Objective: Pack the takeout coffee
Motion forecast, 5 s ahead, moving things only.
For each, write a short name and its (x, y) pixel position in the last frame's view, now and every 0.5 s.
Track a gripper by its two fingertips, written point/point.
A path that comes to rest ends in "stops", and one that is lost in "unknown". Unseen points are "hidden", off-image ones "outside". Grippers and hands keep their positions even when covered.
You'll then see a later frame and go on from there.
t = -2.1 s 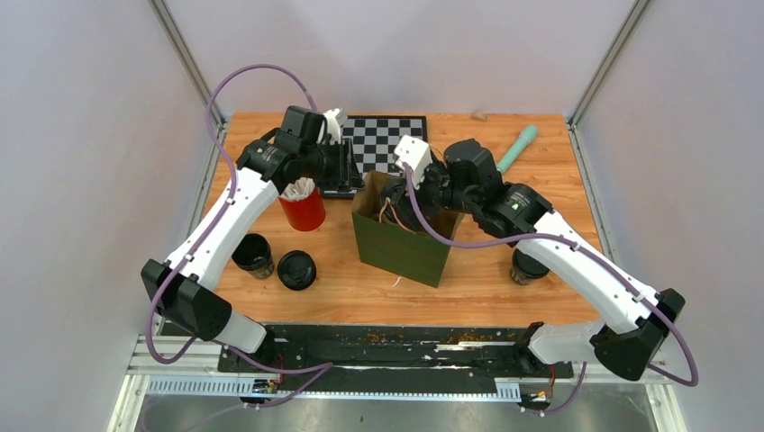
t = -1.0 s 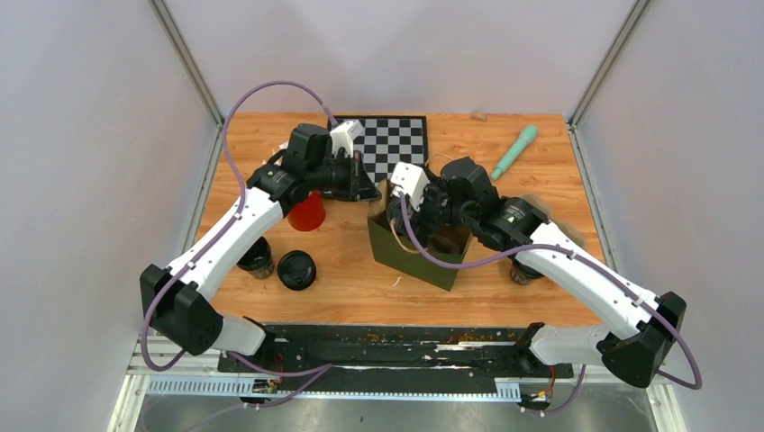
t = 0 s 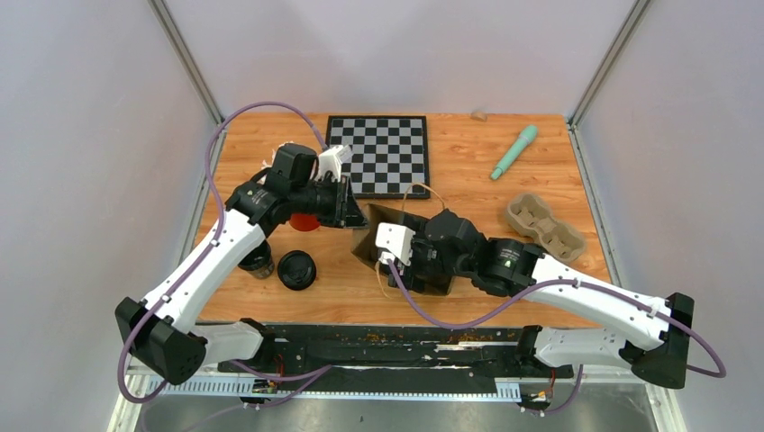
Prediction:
green paper bag: (406, 248) (406, 243) (406, 238) (407, 237) (406, 239) (407, 238) (407, 235) (410, 232) (412, 230) stops
robot's right gripper: (394, 272)/(401, 235) (397, 258)/(405, 222) (400, 256)/(408, 220) (410, 262)/(412, 221) (416, 266)/(407, 226) (413, 260)/(402, 223) (405, 257)/(396, 227) (405, 246)/(400, 229) (420, 254)/(405, 216) (430, 253)/(409, 219) (416, 248)/(413, 208)

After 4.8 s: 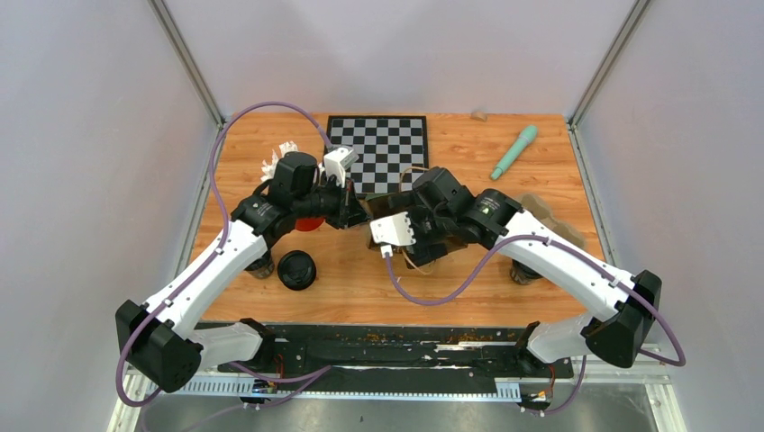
robot's right gripper: (420, 246)/(409, 206) (414, 252)/(423, 218) (419, 238)/(440, 217) (417, 230)/(442, 217) (421, 225)/(439, 216) (423, 224)/(429, 221) (420, 213)/(426, 209) (421, 224)/(440, 213) (418, 223)/(441, 213) (423, 218)/(435, 213) (424, 214)/(428, 212)

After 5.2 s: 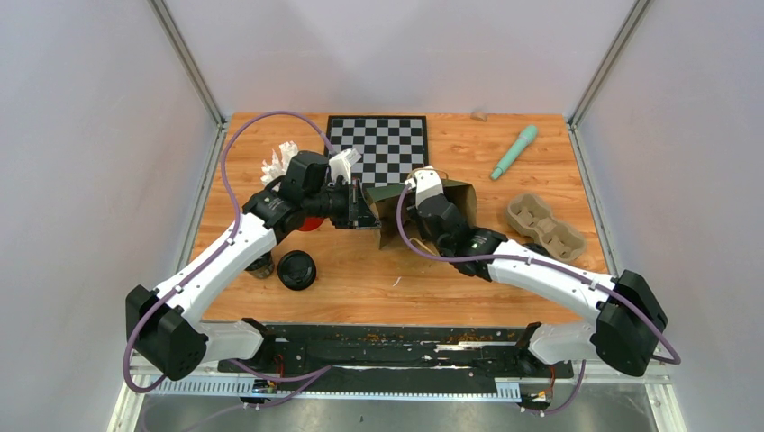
green paper bag: (420, 215) (420, 214) (418, 212) (417, 211) (416, 209) (413, 207) (409, 204) (408, 203) (410, 203) (418, 206) (420, 210)
robot's right gripper: (422, 211)/(425, 210) (419, 215)/(437, 208) (423, 213)/(436, 209) (423, 211)/(424, 210) (416, 212)/(423, 208) (410, 230)/(426, 203) (406, 225)/(417, 199) (405, 219)/(419, 202) (414, 210)/(415, 208) (419, 211)/(421, 209) (415, 218)/(430, 203)

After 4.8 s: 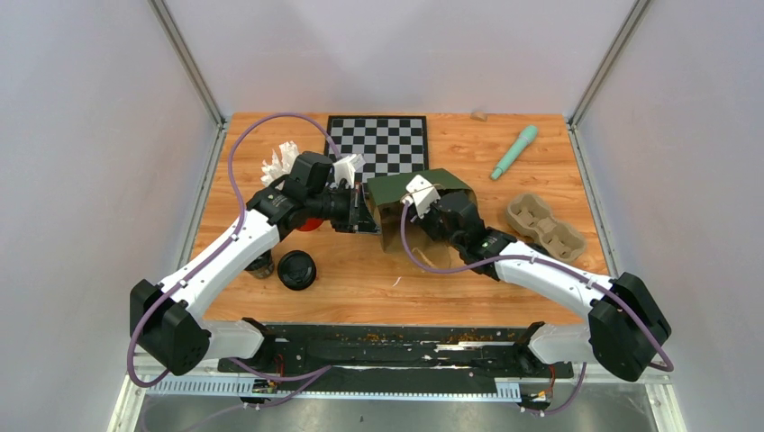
green paper bag: (420, 211) (419, 209) (419, 208) (419, 210) (418, 208) (417, 205) (417, 206) (415, 206) (412, 210) (409, 217) (406, 223)
coffee cup with black lid: hidden hidden hidden hidden hidden hidden hidden (393, 209) (392, 213) (392, 219) (392, 225)
robot's left gripper: (380, 231)/(380, 231) (381, 230)/(381, 230) (382, 229)/(382, 229) (382, 230)/(382, 230) (382, 230)/(382, 230) (383, 230)/(383, 230) (384, 230)/(384, 230) (382, 230)/(382, 230) (378, 223)/(378, 223) (376, 218)/(382, 217) (348, 194)/(365, 195)
robot's right gripper: (418, 214)/(423, 209) (416, 216)/(435, 202) (421, 210)/(428, 204) (418, 209)/(419, 208) (413, 212)/(431, 199) (414, 206)/(428, 196) (419, 202)/(424, 199) (413, 206)/(418, 201) (412, 210)/(417, 205) (408, 216)/(413, 211) (399, 221)/(403, 216)

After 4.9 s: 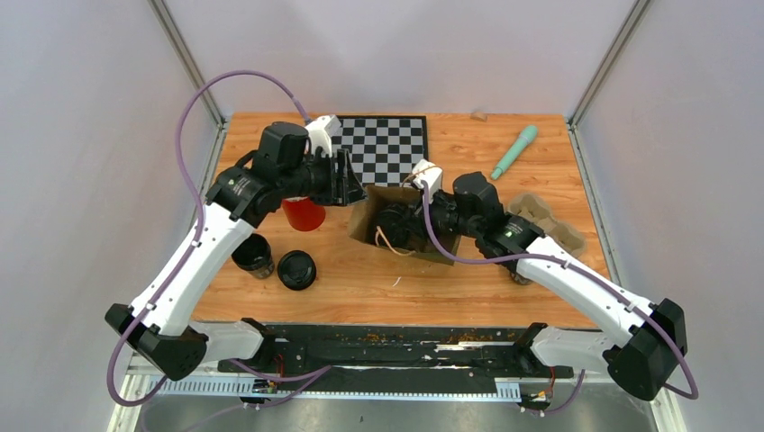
green paper bag: (406, 223) (408, 221) (410, 220) (413, 220) (414, 222) (413, 220) (408, 212) (403, 205) (400, 208) stops
coffee cup with black lid: (393, 226) (388, 225) (384, 224) (384, 226) (392, 226) (405, 212) (430, 175) (455, 138) (462, 173) (469, 213) (473, 222)
robot's left gripper: (351, 195)/(367, 196) (345, 207)/(363, 209) (352, 220)/(366, 221) (364, 212)/(365, 212) (370, 203)/(370, 203) (368, 201)/(368, 201) (362, 193)/(362, 193) (359, 198)/(359, 198) (355, 207)/(355, 207) stops
robot's right gripper: (400, 221)/(404, 216) (396, 221)/(399, 215) (394, 219)/(398, 214) (396, 219)/(400, 214) (405, 228)/(408, 223) (405, 209)/(408, 203) (412, 187)/(416, 183) (471, 134)/(477, 132) (496, 186)/(500, 188) (485, 209)/(489, 211) (488, 220)/(493, 223)

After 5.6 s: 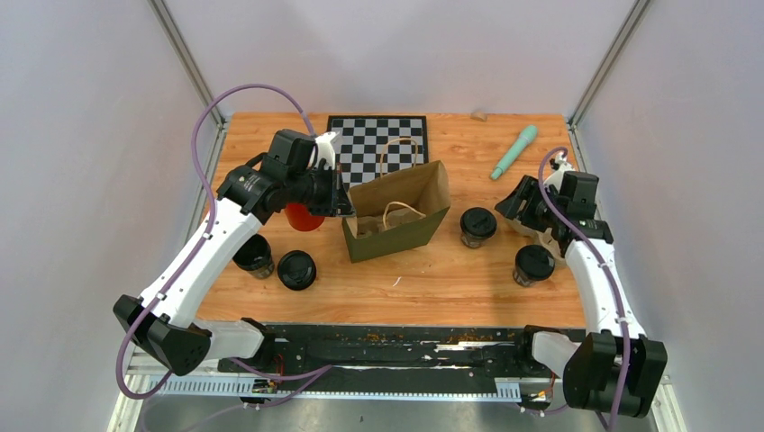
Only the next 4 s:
robot's right gripper: (496, 206)/(514, 213) (471, 221)/(501, 210) (464, 232)/(490, 214) (464, 227)/(490, 209) (458, 224)/(482, 206) (456, 218)/(480, 200) stops

